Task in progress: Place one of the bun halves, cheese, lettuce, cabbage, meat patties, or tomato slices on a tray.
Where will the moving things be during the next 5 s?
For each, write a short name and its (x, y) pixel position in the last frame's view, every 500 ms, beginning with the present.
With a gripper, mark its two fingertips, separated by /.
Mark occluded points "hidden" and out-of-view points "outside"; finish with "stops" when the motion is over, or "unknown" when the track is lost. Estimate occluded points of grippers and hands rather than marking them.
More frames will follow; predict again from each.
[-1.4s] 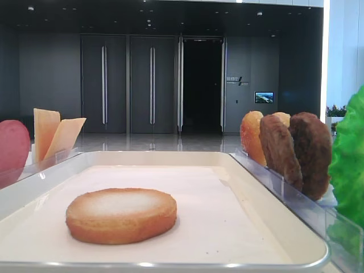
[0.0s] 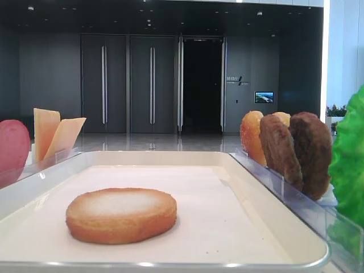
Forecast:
green lettuce leaf: (355, 164) (355, 164) (355, 164) (355, 164) (355, 164) (355, 164) (355, 164) (355, 164) (355, 164) (355, 162) (356, 151)
robot's right gripper: outside outside outside outside outside outside (363, 68)/outside (357, 78)/outside outside outside outside

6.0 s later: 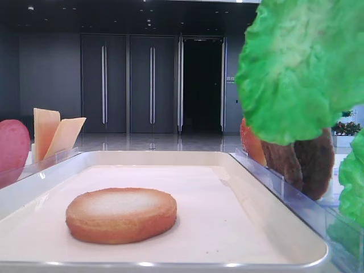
green lettuce leaf: (303, 64) (193, 43) (127, 49) (100, 35) (86, 66) (76, 109) (76, 133) (85, 140) (91, 149) (97, 154) (104, 158)
robot's right gripper: outside outside outside outside (103, 7)/(106, 12) (93, 46)/(96, 50) (100, 79)/(103, 82) (101, 92)/(103, 95) (112, 95)/(114, 98) (116, 101)/(118, 104) (125, 107)/(128, 110)

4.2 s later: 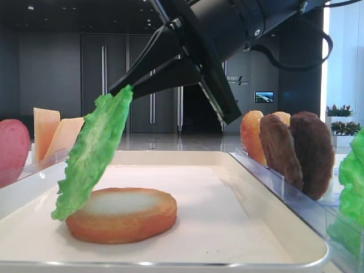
green lettuce leaf: (93, 152) (100, 156) (105, 161) (107, 173) (111, 183) (115, 193) (118, 200) stops
robot's right gripper: (113, 97)/(116, 100) (118, 104)/(121, 107) (134, 112)/(137, 114) (139, 128)/(141, 130) (151, 142)/(155, 146) (136, 129)/(174, 164) (135, 111)/(178, 150) (182, 57)/(226, 88) (246, 69)/(292, 81) outside outside

